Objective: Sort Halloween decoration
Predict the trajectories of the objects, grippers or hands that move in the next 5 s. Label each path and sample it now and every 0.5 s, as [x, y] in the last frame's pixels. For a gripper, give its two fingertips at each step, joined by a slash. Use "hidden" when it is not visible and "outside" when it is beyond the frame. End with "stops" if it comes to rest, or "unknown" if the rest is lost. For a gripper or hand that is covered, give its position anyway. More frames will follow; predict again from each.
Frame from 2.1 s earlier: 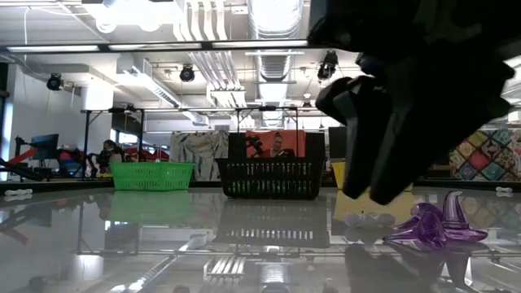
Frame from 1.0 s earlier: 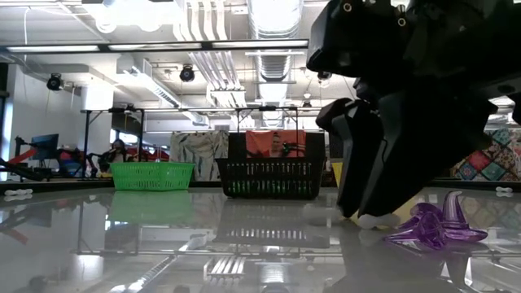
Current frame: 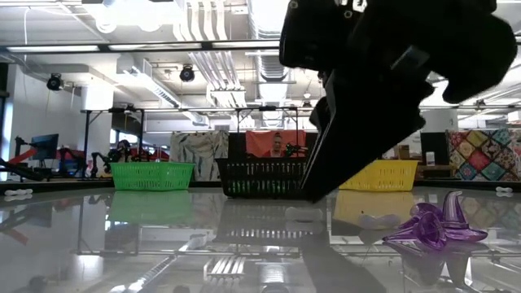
small white bone: [304, 215] [305, 215] [308, 178] hidden hidden hidden hidden hidden hidden hidden hidden
robot's left gripper: outside outside outside outside outside outside outside outside [14, 83]/outside outside outside
robot's right gripper: [305, 194]/[302, 194] [303, 231]/[301, 230] [299, 184]/[299, 184] [319, 118]/[319, 118] [362, 148]/[362, 148] [368, 162]/[369, 162] [363, 155]/[369, 155] [351, 104]/[356, 108] [355, 96]/[358, 102] [356, 108]/[359, 113] [356, 107]/[359, 112]

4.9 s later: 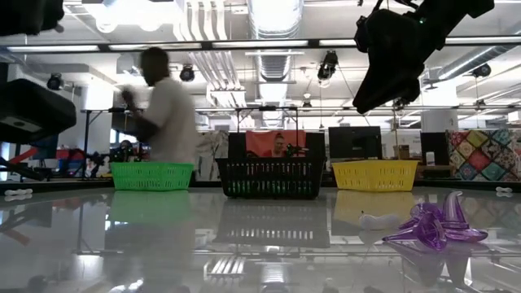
robot's left gripper: outside outside outside outside outside outside outside outside [8, 61]/[8, 61] outside outside
robot's right gripper: [356, 107]/[359, 112] [355, 107]/[358, 112] [355, 107]/[358, 112] [356, 107]/[359, 112] [356, 107]/[359, 112] [356, 107]/[359, 112] [356, 107]/[359, 112] [356, 107]/[359, 112] [337, 79]/[339, 86] [282, 38]/[282, 47] outside

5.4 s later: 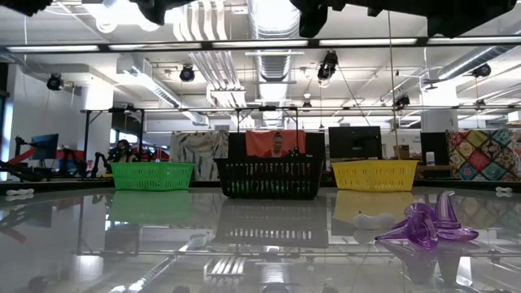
robot's left gripper: outside outside outside outside outside [245, 27]/[255, 21] [268, 15]/[273, 4] [267, 19]/[271, 9] outside outside outside
robot's right gripper: outside outside outside outside outside [334, 102]/[334, 103] [358, 135]/[363, 135] [345, 130]/[356, 133] [362, 70]/[365, 89] [437, 133]/[436, 140] [437, 160]/[439, 163]

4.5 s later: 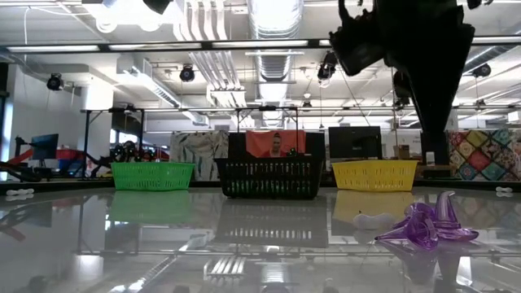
purple witch hat: [415, 217] [415, 217] [415, 217] [411, 217] [399, 212] [382, 124] hidden hidden hidden hidden hidden
robot's right gripper: [437, 133]/[436, 140] [437, 160]/[439, 163] [423, 186]/[430, 191] [412, 217]/[418, 217] [406, 214]/[406, 214] [384, 128]/[384, 128] [226, 93]/[227, 93] [193, 95]/[194, 95] [176, 111]/[177, 111] [167, 132]/[172, 134] [196, 102]/[201, 105]

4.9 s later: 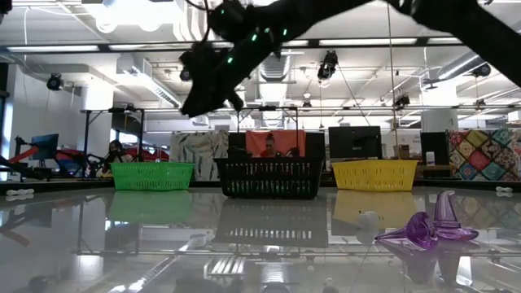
robot's left gripper: outside outside outside [19, 52]/outside outside outside outside outside outside outside outside
robot's right gripper: [183, 110]/[188, 112] [264, 56]/[265, 62] [353, 45]/[352, 55] [364, 50]/[362, 60] [364, 57]/[362, 66] [363, 57]/[361, 66] [361, 56]/[359, 65] [365, 40]/[359, 50] outside outside outside

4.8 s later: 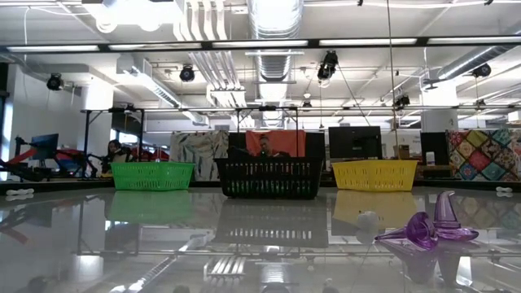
robot's left gripper: outside outside outside outside outside outside [248, 12]/outside [239, 31]/[240, 21] outside outside outside
robot's right gripper: outside outside outside outside [366, 112]/[367, 111] [367, 131]/[376, 129] [357, 104]/[364, 109] [449, 96]/[440, 111] [457, 99]/[420, 116] [452, 164]/[418, 170] [443, 185]/[415, 187]

